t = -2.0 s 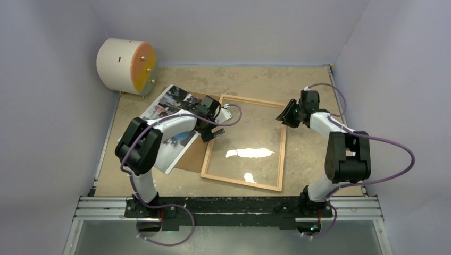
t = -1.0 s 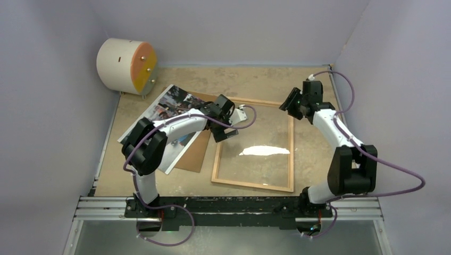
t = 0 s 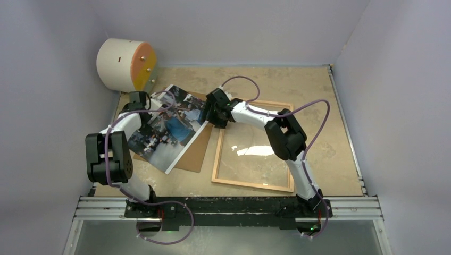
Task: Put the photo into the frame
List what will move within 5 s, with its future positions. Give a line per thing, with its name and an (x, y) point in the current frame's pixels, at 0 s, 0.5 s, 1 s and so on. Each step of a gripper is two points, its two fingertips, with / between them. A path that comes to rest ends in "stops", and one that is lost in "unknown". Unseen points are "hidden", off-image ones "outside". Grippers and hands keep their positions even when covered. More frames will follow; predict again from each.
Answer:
robot's right gripper: (203, 121)/(216, 125) (209, 106)/(221, 112) (207, 102)/(217, 109) (207, 103)/(216, 111) (205, 100)/(213, 108) (206, 102)/(215, 110) (208, 106)/(217, 113) (208, 103)/(216, 109) (207, 100)/(214, 105) (201, 96)/(209, 100) (201, 104)/(208, 108)

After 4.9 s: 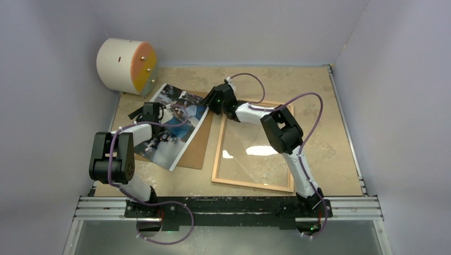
printed photo with white back: (168, 125) (168, 125) (170, 125) (254, 93) (297, 98) (279, 129) (265, 147) (259, 146) (254, 144) (250, 140) (218, 129)
robot's left gripper: (132, 118)/(144, 134) (132, 118)/(144, 134) (127, 102)/(143, 116) (127, 99)/(147, 112) (134, 105)/(153, 118) (135, 109)/(153, 123) (137, 109)/(154, 123) (137, 108)/(154, 123) (138, 108)/(155, 123) (139, 109)/(156, 124) (119, 94)/(139, 107)
robot's right gripper: (201, 103)/(207, 107) (203, 105)/(208, 107) (205, 98)/(205, 98) (299, 52)/(299, 52) (270, 56)/(270, 56) (258, 107)/(258, 107) (244, 108)/(244, 108) (243, 101)/(243, 101) (244, 102)/(244, 102) (239, 97)/(239, 97) (190, 89)/(190, 89)

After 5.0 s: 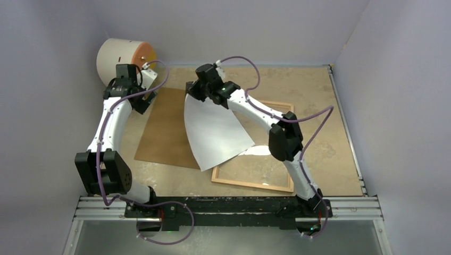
printed photo with white back: (215, 129) (202, 127) (189, 127) (186, 127) (187, 126) (184, 125) (179, 124) (174, 123) stops
robot's left gripper: (119, 94)/(139, 107) (117, 95)/(137, 108) (115, 92)/(136, 106) (121, 94)/(141, 109) (186, 99)/(196, 118) (209, 96)/(218, 114) (198, 106)/(207, 123) (193, 111)/(200, 130) (220, 154)/(217, 176) (221, 166)/(217, 189) (205, 137)/(207, 158)
robot's right gripper: (189, 90)/(189, 90) (178, 96)/(178, 96) (166, 84)/(166, 84) (166, 85)/(174, 101) (235, 72)/(249, 82) (238, 88)/(254, 93) (221, 94)/(237, 94) (229, 97)/(245, 96) (259, 91)/(274, 97) (266, 94)/(281, 100) (278, 98)/(292, 105)

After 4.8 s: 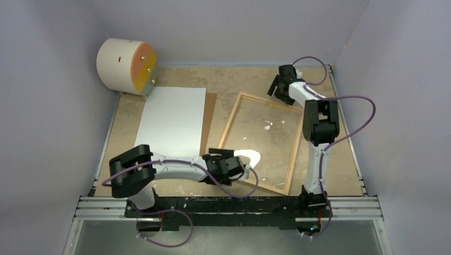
printed photo with white back: (171, 123) (168, 122) (165, 120) (164, 119) (164, 119) (164, 119) (164, 119) (163, 119) stops
wooden picture frame: (261, 142) (256, 143) (252, 144) (250, 144) (250, 144) (250, 144) (249, 142) stops
clear plastic pane: (261, 142) (257, 143) (253, 144) (251, 144) (251, 144) (250, 144) (249, 142) stops
brown backing board: (178, 128) (173, 124) (169, 119) (167, 117) (167, 117) (167, 117) (167, 117) stops
robot's left gripper: (213, 150)/(212, 171) (196, 121)/(200, 141) (193, 105)/(200, 123) (197, 107)/(206, 125) (199, 102)/(208, 119) (200, 101)/(210, 118) (202, 101)/(211, 119) (212, 93)/(221, 110) (210, 96)/(219, 113) (207, 98)/(216, 115) (208, 98)/(216, 115)
robot's right gripper: (273, 96)/(287, 103) (291, 106)/(303, 116) (294, 123)/(307, 137) (301, 135)/(313, 151) (296, 151)/(307, 166) (301, 152)/(304, 158) (301, 152)/(304, 157) (301, 152)/(303, 156) (301, 146)/(303, 150) (295, 140)/(297, 144) (289, 132)/(292, 139)

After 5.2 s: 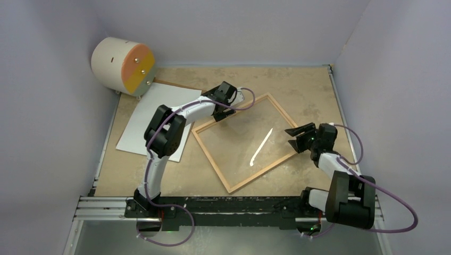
clear plastic pane: (247, 140) (247, 140) (246, 139) (246, 139) (245, 138) (245, 137) (244, 136) (243, 134) (242, 133) stops
robot's left gripper: (208, 99)/(216, 115) (208, 100)/(216, 116) (207, 97)/(216, 114) (205, 102)/(214, 118) (203, 104)/(213, 120) (202, 101)/(213, 116) (200, 101)/(212, 115) (200, 99)/(212, 113) (199, 97)/(211, 112) (197, 82)/(210, 98) (195, 61)/(208, 83)
robot's right gripper: (286, 130)/(288, 139) (285, 121)/(286, 132) (286, 116)/(285, 127) (276, 115)/(275, 126) (276, 108)/(274, 119) (271, 98)/(268, 112) (271, 95)/(269, 110) (263, 95)/(263, 112) (263, 102)/(264, 120) stops

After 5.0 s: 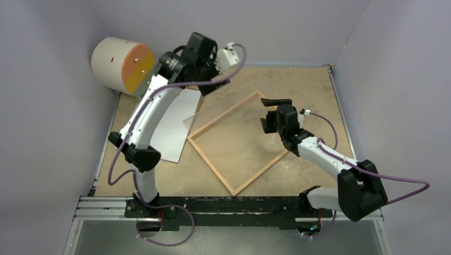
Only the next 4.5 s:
clear plastic pane: (240, 131) (240, 131) (240, 131) (242, 132) (243, 134) (244, 135) (244, 137) (246, 139) stops
robot's left gripper: (199, 64)/(211, 87) (220, 110)/(221, 137) (211, 101)/(214, 123) (212, 110)/(212, 114) (221, 121)/(221, 124) (225, 124)/(226, 131) (232, 110)/(238, 135) (227, 96)/(234, 122) (236, 98)/(240, 127) (207, 97)/(216, 111)
robot's right gripper: (262, 100)/(261, 118) (263, 99)/(262, 117) (265, 98)/(264, 117) (268, 97)/(267, 115) (271, 89)/(273, 109) (267, 109)/(271, 121) (276, 122)/(276, 122) (286, 122)/(286, 122) (287, 118)/(287, 118) (291, 113)/(291, 113)

